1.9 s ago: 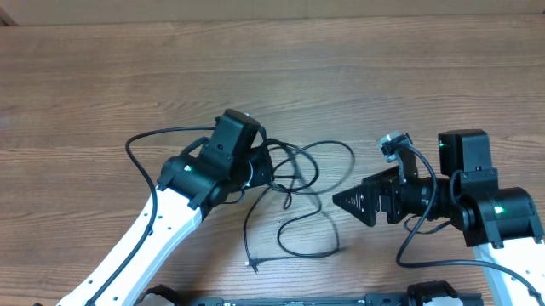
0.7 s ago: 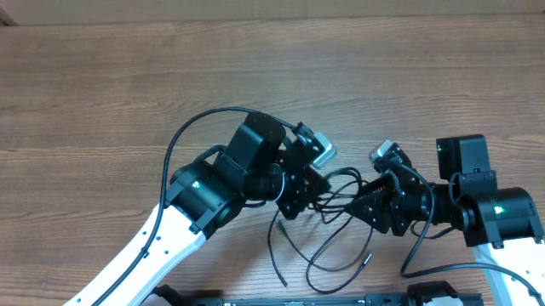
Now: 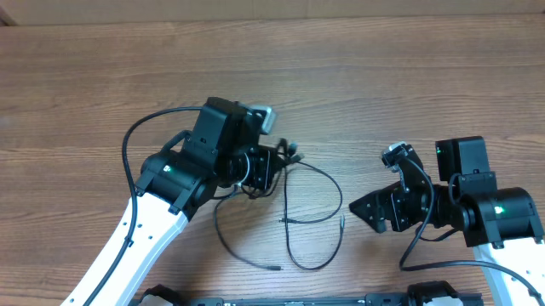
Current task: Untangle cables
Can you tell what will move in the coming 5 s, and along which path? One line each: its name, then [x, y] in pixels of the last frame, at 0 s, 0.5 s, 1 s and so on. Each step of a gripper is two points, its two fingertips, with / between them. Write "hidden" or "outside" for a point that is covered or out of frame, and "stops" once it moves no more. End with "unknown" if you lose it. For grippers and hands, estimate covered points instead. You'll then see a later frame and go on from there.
black cable: [290, 204] [324, 202] [325, 206] [312, 179] [269, 149] [217, 162] [196, 167] stops
thin black USB cable: [255, 201] [313, 207] [316, 213] [312, 191] [285, 160] [238, 158] [220, 156] stops
black cable with silver plugs: [294, 204] [327, 202] [328, 208] [311, 179] [261, 143] [200, 150] [175, 153] stops
robot's left gripper: [278, 162]/[279, 162] [324, 178]/[324, 178] [328, 189]/[328, 189] [335, 163]/[335, 164] [186, 60]/[186, 61] [166, 41]/[167, 56] [169, 99]/[175, 69] [100, 209]/[136, 182] [107, 205]/[154, 185] [112, 202]/[156, 182] [127, 186]/[168, 171]
robot's right gripper: [353, 207]/[379, 194] [341, 222]/[363, 193] [341, 198]/[369, 176] [355, 204]/[394, 206] [359, 202]/[399, 205] [359, 202]/[399, 205] [359, 201]/[399, 205] [340, 155]/[373, 162] [267, 137]/[289, 139] [247, 169]/[276, 178] [229, 166]/[258, 175]

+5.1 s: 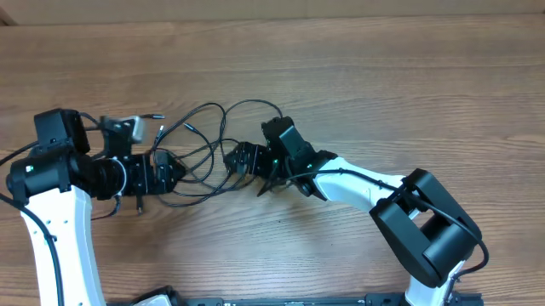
black cable: [196, 167] [196, 167] [272, 149] [349, 132] [486, 134] [519, 159] [533, 196] [533, 202] [529, 212] [526, 221] [526, 221]
thin black USB cable: [220, 156] [220, 156] [236, 151] [252, 146] [294, 160] stops
black cable with silver plugs: [175, 153] [175, 153] [192, 153] [209, 153] stops
robot's left gripper: [146, 175]/[185, 171] [141, 156]/[190, 176] [141, 154]/[190, 173] [143, 152]/[190, 170] [149, 149]/[192, 163] [154, 142]/[193, 151] [196, 141]/[221, 184] [208, 138]/[232, 185] stops
robot's right gripper: [228, 158]/[257, 167] [221, 156]/[241, 157] [233, 164]/[233, 164] [379, 95]/[379, 95] outside outside outside outside outside [398, 105]/[427, 117] [295, 177]/[319, 167]

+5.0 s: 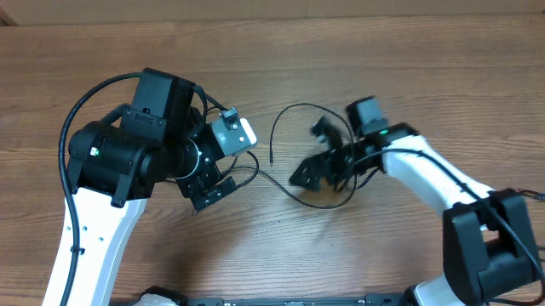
thin black USB cable: [294, 162] [294, 162] [295, 168] [335, 130] [433, 135] [496, 173] [507, 184] stops
black cable with silver plugs: [209, 153] [209, 153] [211, 155] [227, 159] [237, 162] [237, 162] [237, 162] [237, 162] [237, 162] [237, 161] [267, 143]
robot's right gripper: [295, 177]/[319, 167] [277, 191]/[295, 182] [258, 220]/[259, 220] [347, 106]/[347, 106] outside outside outside [465, 99]/[491, 132] [335, 121]/[363, 136] [268, 149]/[298, 158] [270, 168]/[270, 168]

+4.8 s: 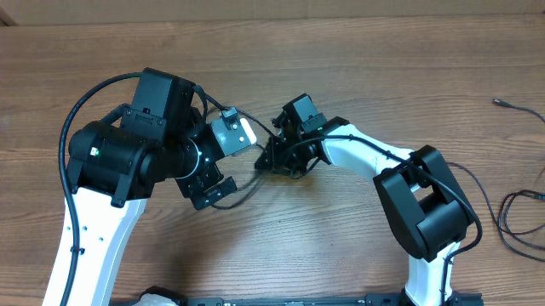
black cable with silver plugs: [237, 160] [312, 117] [494, 55] [486, 68] [478, 81] [475, 87] stops
robot's left gripper: [208, 137]/[232, 185] [208, 137]/[232, 185] [208, 137]/[231, 185] [208, 137]/[231, 185] [208, 137]/[232, 185] [208, 137]/[232, 185] [208, 137]/[232, 185] [208, 137]/[232, 185] [201, 140]/[227, 191] [188, 153]/[226, 198] [172, 149]/[223, 171]
robot's right gripper: [258, 165]/[264, 167] [321, 81]/[321, 81] outside outside [501, 82]/[533, 113] [455, 83]/[499, 104] stops

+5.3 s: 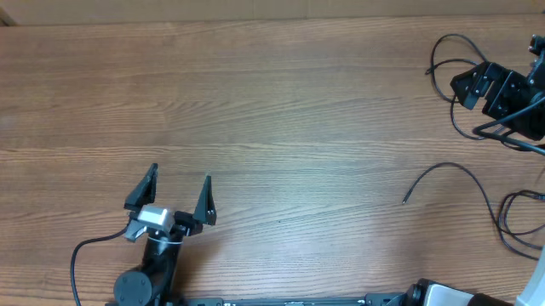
robot's left gripper: [159, 164]/[207, 175] [150, 179]/[194, 178] stops
robot's right gripper: [455, 83]/[498, 104] [455, 83]/[498, 104] [455, 83]/[498, 104] [455, 83]/[498, 104] [410, 86]/[460, 78] [400, 159]/[449, 137] [391, 165]/[431, 161] [387, 173]/[429, 168] stops

